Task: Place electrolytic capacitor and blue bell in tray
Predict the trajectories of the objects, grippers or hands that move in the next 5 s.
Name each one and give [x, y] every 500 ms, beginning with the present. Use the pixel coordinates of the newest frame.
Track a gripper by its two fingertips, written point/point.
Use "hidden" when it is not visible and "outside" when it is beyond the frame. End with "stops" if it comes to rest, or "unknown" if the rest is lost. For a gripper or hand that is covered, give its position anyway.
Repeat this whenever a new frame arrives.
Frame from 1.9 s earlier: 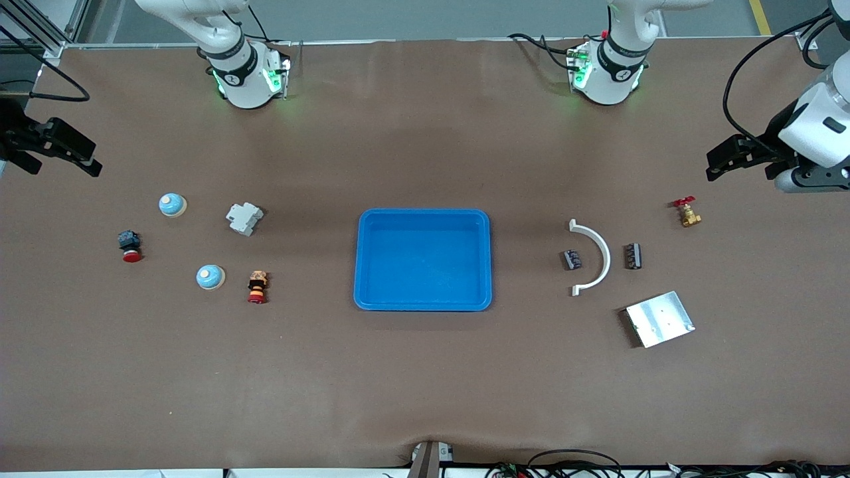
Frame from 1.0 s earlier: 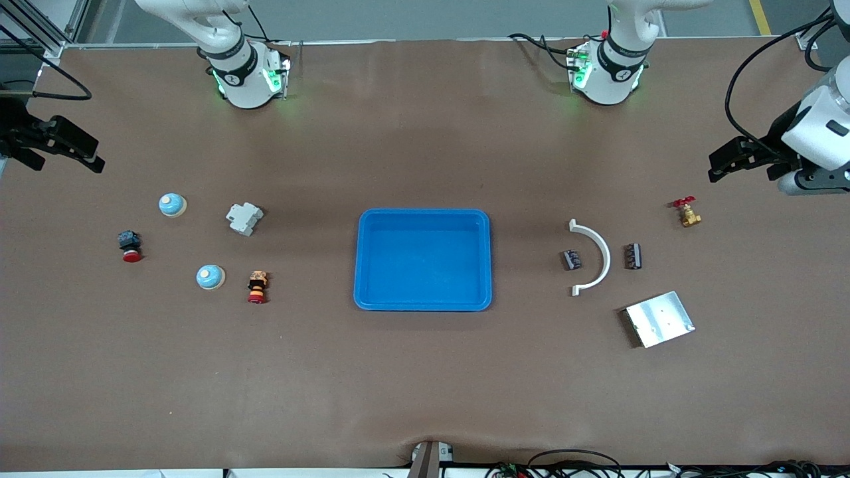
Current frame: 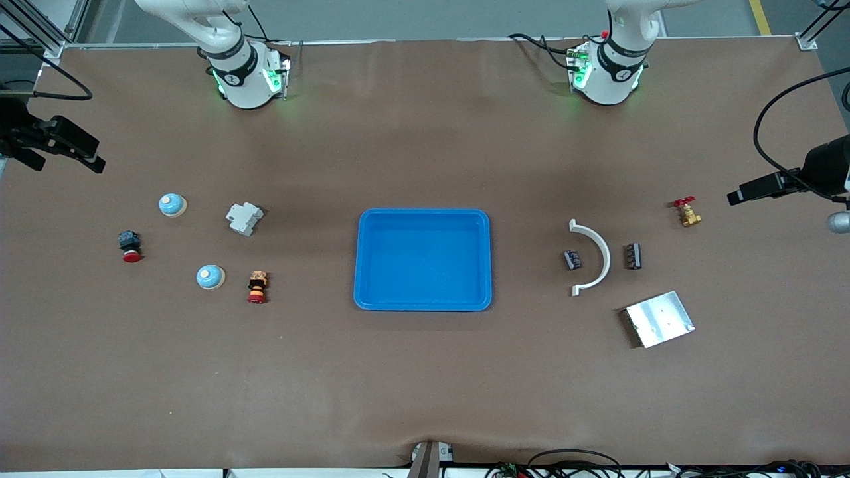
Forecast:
black electrolytic capacitor: [634, 256] [634, 256] [634, 256] [634, 256] [634, 256] [634, 256] [634, 256] [634, 256] [635, 258] [638, 259] [606, 257]
robot's left gripper: [729, 201]/[767, 193] [690, 217]/[730, 212] [667, 230]/[707, 226] [649, 245]/[687, 243] [632, 250]/[667, 249] [624, 253]/[658, 252] [619, 255]/[652, 254] [622, 257]/[648, 256] [630, 262]/[642, 261] [633, 265]/[645, 264] [605, 263]/[617, 259]
robot's right gripper: [46, 166]/[102, 168] [46, 167]/[101, 169] [48, 166]/[104, 168] [113, 166]/[165, 167] [170, 185]/[218, 188] [183, 209]/[227, 209] [183, 243]/[223, 241] [176, 266]/[214, 263] [178, 276]/[214, 273] [179, 279]/[213, 277] [186, 278]/[219, 277]

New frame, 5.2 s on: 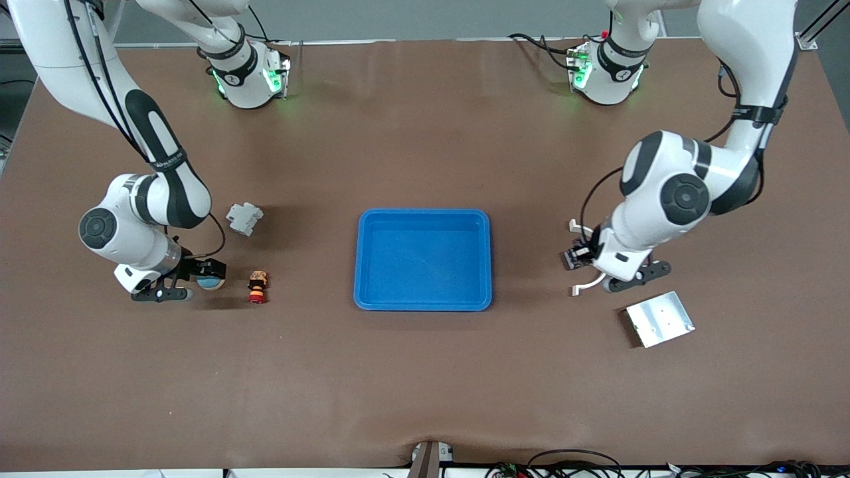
blue bell: [210, 276] [210, 276] [215, 275] [217, 265] [220, 254] [238, 243] [285, 229] [327, 222] [370, 222] [384, 230] [393, 238]
black electrolytic capacitor: [578, 254] [509, 240] [467, 245] [460, 245] stops
robot's left gripper: [575, 258]/[588, 253] [511, 246]/[523, 240] [469, 246]/[479, 239] [464, 249]/[474, 241] [461, 250]/[470, 243] [452, 248]/[461, 240] [453, 248]/[462, 240] [447, 251]/[466, 233] [458, 252]/[484, 228] [506, 271]/[536, 246] [563, 281]/[599, 264]
robot's right gripper: [188, 277]/[221, 276] [196, 276]/[229, 275] [204, 274]/[228, 272] [204, 270]/[228, 267] [194, 256]/[220, 253] [226, 239]/[254, 239] [278, 220]/[305, 225] [320, 213]/[345, 221] [363, 214]/[386, 223] [379, 219]/[400, 229] [386, 229]/[406, 240]

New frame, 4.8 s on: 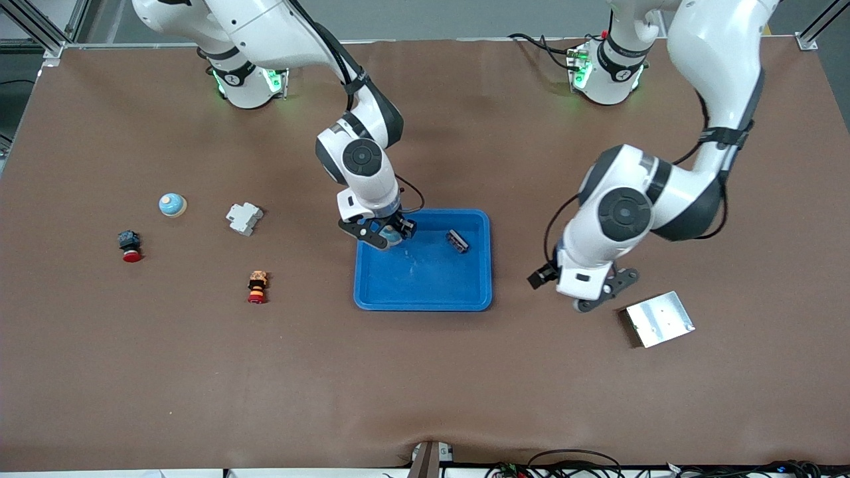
black electrolytic capacitor: hidden [571, 260] [571, 260] [571, 260] [571, 260] [571, 260] [570, 260] [568, 263] [560, 262] [520, 256] [471, 261]
robot's left gripper: [540, 281]/[573, 260] [584, 280]/[622, 267] [563, 267]/[599, 260] [558, 257]/[591, 250] [558, 259]/[589, 249] [552, 261]/[581, 251] [561, 261]/[572, 257] [561, 264]/[572, 259] [558, 266]/[569, 261] [521, 259]/[533, 252] [470, 259]/[481, 251]
robot's right gripper: [384, 226]/[404, 236] [387, 233]/[407, 244] [386, 235]/[407, 246] [386, 232]/[414, 247] [368, 225]/[402, 240] [305, 210]/[343, 220] [258, 194]/[295, 200] [212, 194]/[248, 196] [160, 198]/[195, 195] [140, 195]/[175, 191] [142, 200]/[174, 197]

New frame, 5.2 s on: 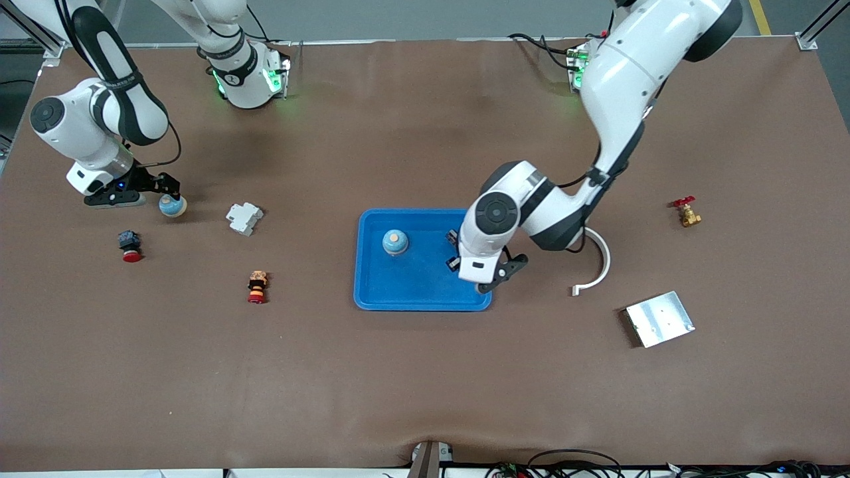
blue bell: [171, 204] [171, 204] [171, 204] [171, 205] [170, 206] [171, 207] [182, 202] [205, 204] [233, 208] [289, 226] [332, 245]
robot's left gripper: [463, 262]/[473, 254] [450, 271]/[459, 263] [450, 272]/[460, 264] [446, 288]/[471, 265] [512, 289]/[542, 265] [614, 270]/[653, 255] [699, 244]/[743, 242] [723, 244]/[769, 239] [721, 245]/[765, 241] [728, 243]/[773, 236] [719, 244]/[762, 236]
robot's right gripper: [143, 200]/[176, 197] [148, 203]/[180, 199] [151, 203]/[183, 200] [156, 203]/[186, 200] [160, 205]/[182, 203] [161, 205]/[183, 203] [174, 199]/[198, 197] [197, 196]/[223, 197] [225, 202]/[251, 206] [282, 216]/[307, 222] [331, 242]/[355, 252]

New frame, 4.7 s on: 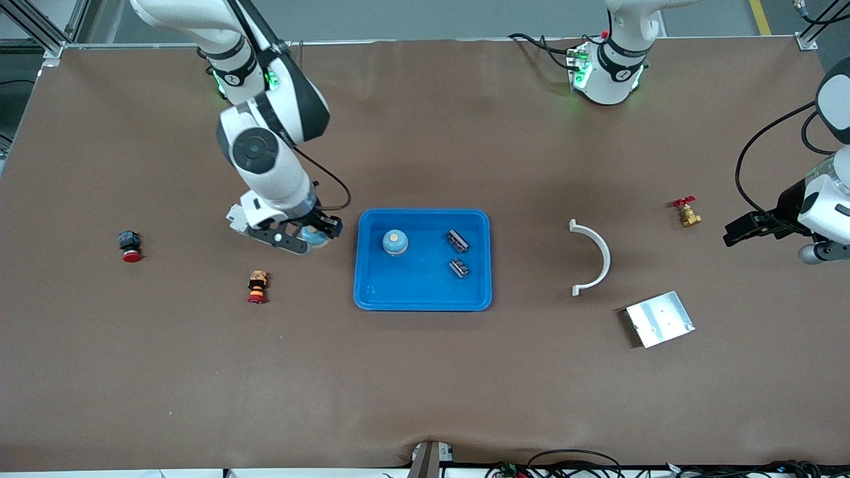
blue bell: [316, 235] [346, 254] [374, 270] [385, 274] [391, 275] stops
robot's left gripper: [727, 242]/[772, 234] [710, 242]/[752, 232] [708, 239]/[748, 228] [690, 228]/[729, 217] [696, 226]/[738, 214] [736, 257]/[776, 240] [747, 259]/[789, 243] [736, 261]/[778, 246] [738, 258]/[782, 245] [742, 240]/[790, 230] [745, 240]/[793, 230]
robot's right gripper: [308, 227]/[332, 235] [347, 252]/[370, 263] [367, 259]/[388, 272] [379, 264]/[399, 276] [385, 264]/[404, 277] [387, 264]/[406, 277] [382, 263]/[408, 280] [383, 262]/[412, 280] [375, 263]/[407, 280] [321, 270]/[358, 282] [257, 278]/[300, 281]

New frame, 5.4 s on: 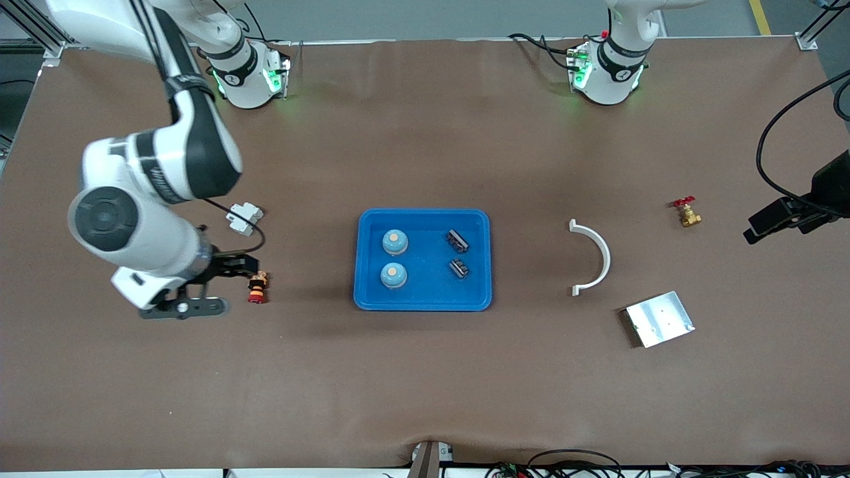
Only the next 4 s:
robot's left gripper: [749, 240]/[797, 229] [740, 242]/[788, 232] [732, 244]/[779, 235] [737, 244]/[786, 235] [743, 244]/[793, 235] [747, 237]/[799, 229] [759, 225]/[811, 215] [759, 220]/[811, 210] [752, 221]/[804, 213]
robot's right gripper: [202, 277]/[249, 274] [116, 267]/[167, 263] [57, 237]/[112, 237] [39, 218]/[93, 219] [33, 194]/[88, 195] [41, 193]/[95, 193] [45, 193]/[99, 193] [42, 187]/[97, 187] [40, 185]/[95, 185]

